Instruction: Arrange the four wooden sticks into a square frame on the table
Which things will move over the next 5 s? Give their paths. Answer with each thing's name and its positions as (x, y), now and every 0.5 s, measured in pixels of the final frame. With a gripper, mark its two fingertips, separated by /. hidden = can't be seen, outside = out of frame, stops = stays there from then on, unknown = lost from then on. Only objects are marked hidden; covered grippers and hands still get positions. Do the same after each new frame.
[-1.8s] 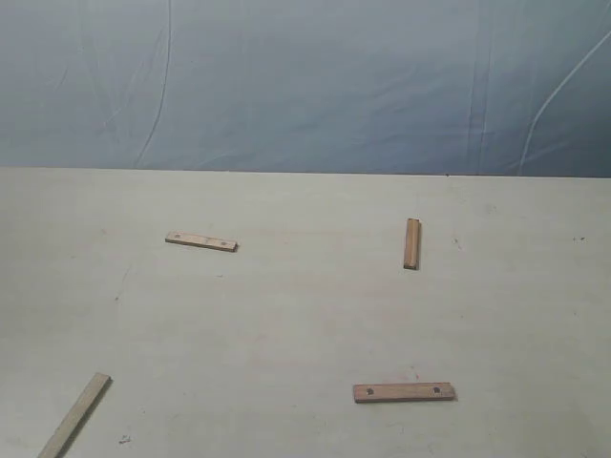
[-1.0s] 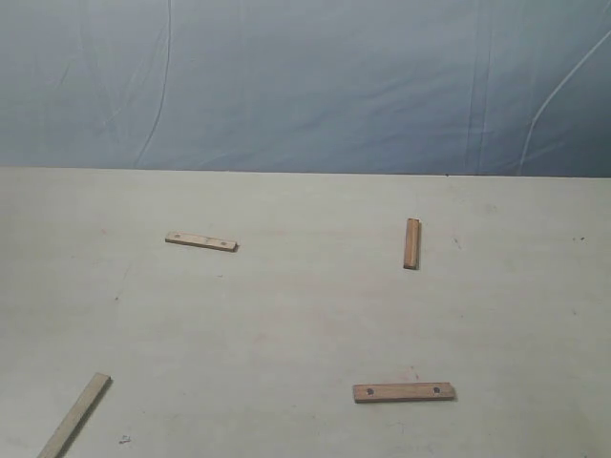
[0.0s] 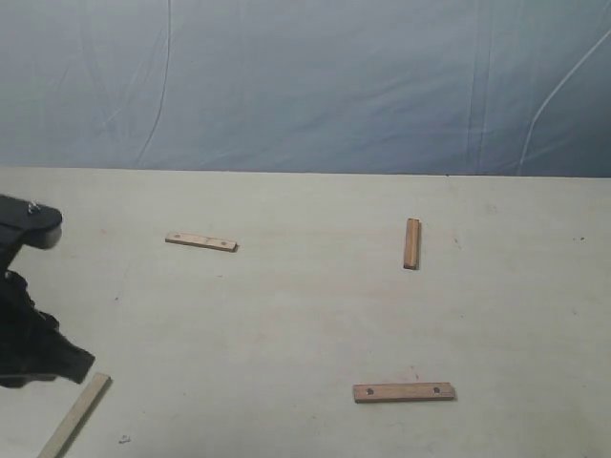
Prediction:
plain light wooden stick: (74, 419) (77, 420) (91, 392) (140, 274) (154, 265) (168, 257) (231, 276) (264, 290) stops
light wooden stick with two dots: (201, 241) (201, 241) (201, 241) (202, 241) (204, 239) (206, 238) (264, 256) (295, 269) stops
robot's left gripper: (41, 364)/(72, 374) (69, 409)/(123, 428) (86, 432)/(106, 436) (146, 264)/(164, 267) (154, 257)/(170, 259) (165, 260)/(181, 262) (234, 281)/(251, 281) (245, 295)/(289, 294) (133, 235)/(133, 235) outside outside

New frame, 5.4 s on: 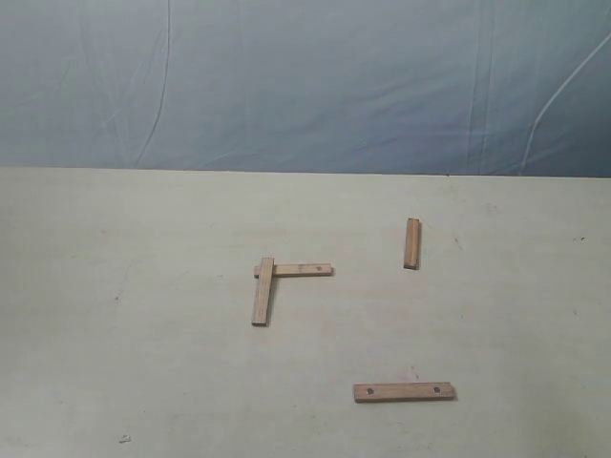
plain light wooden stick: (264, 291) (264, 291) (264, 291) (264, 291) (264, 291) (264, 291) (264, 291) (264, 291) (264, 291) (261, 289) (276, 249)
light wooden stick with two dots: (293, 271) (293, 271) (293, 271) (293, 271) (293, 271) (293, 271) (293, 271) (293, 271) (293, 271) (293, 272) (306, 229)
plain brown wooden stick: (412, 243) (412, 243) (412, 243) (412, 243) (412, 243) (410, 243) (394, 239) (361, 228) (315, 281) (320, 289) (338, 247)
robot's right gripper: outside outside outside (432, 202)/(471, 201) (390, 212)/(425, 214) (392, 237)/(425, 238) (401, 237)/(416, 238) (347, 222)/(364, 221) (305, 272)/(322, 271) (311, 276)/(328, 275) (319, 238)/(336, 237)

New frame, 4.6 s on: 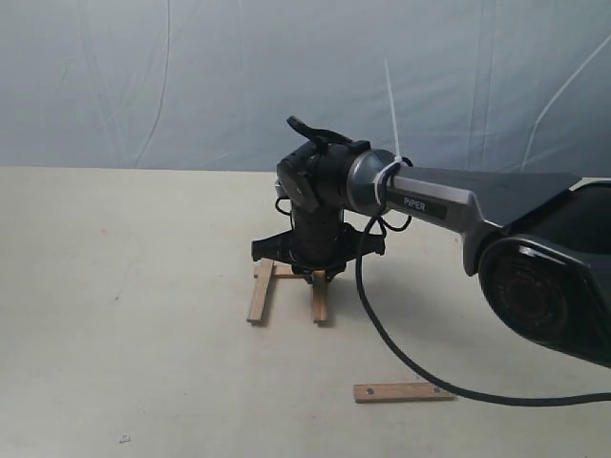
plain light wooden stick: (261, 289) (280, 239) (328, 299) (365, 343) (327, 308) (296, 296) (284, 311) stops
light wooden stick with two dots: (293, 272) (309, 219) (357, 274) (392, 314) (355, 285) (324, 277) (312, 292) stops
plain brown wooden stick: (320, 290) (343, 237) (394, 297) (433, 342) (392, 311) (356, 299) (341, 311) stops
brown wooden stick with two dots: (404, 392) (404, 392) (404, 392) (404, 392) (361, 344) (326, 323) (313, 337) stops
robot's right gripper: (310, 278)/(326, 278) (331, 225)/(349, 224) (409, 294)/(429, 293) (415, 324)/(435, 322) (406, 314)/(425, 313) (334, 285)/(352, 286) (330, 299)/(349, 299) (432, 270)/(432, 270) outside outside outside

